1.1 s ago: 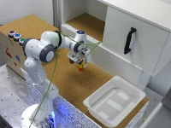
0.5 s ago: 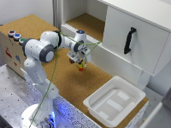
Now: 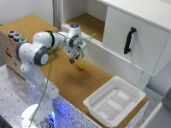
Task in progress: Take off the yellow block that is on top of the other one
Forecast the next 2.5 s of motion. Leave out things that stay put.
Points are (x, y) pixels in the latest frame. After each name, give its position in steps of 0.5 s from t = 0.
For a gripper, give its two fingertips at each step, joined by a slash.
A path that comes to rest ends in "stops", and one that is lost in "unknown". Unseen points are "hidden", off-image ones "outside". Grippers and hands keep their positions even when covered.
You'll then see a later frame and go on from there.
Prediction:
gripper: (83, 57)/(76, 53) (76, 53)/(69, 49) (75, 55)/(68, 51) (75, 55)/(71, 52) (76, 55)/(76, 55) (81, 60)/(81, 60)

